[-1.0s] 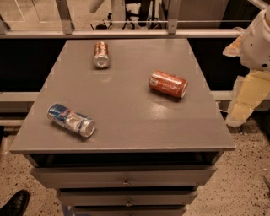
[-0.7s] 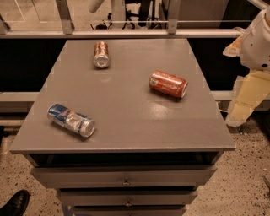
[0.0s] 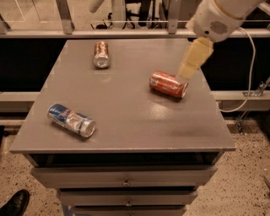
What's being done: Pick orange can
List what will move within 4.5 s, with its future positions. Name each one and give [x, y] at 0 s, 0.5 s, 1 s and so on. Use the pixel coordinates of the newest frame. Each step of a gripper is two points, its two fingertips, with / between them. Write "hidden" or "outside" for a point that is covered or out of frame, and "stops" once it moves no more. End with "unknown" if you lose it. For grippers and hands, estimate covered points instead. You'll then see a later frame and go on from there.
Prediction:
orange can: [101, 55] [101, 55] [101, 55] [101, 55] [101, 55] [101, 55] [101, 55] [104, 50] [107, 45] [111, 35]
robot gripper: [181, 81]/[187, 26] [146, 62]/[162, 16] [140, 60]/[159, 18] [107, 53]/[134, 23] [87, 54]/[122, 33] [79, 59]/[118, 43] [84, 65]/[119, 49] [93, 62]/[119, 49] [103, 59]/[119, 48] [107, 51]/[122, 40]

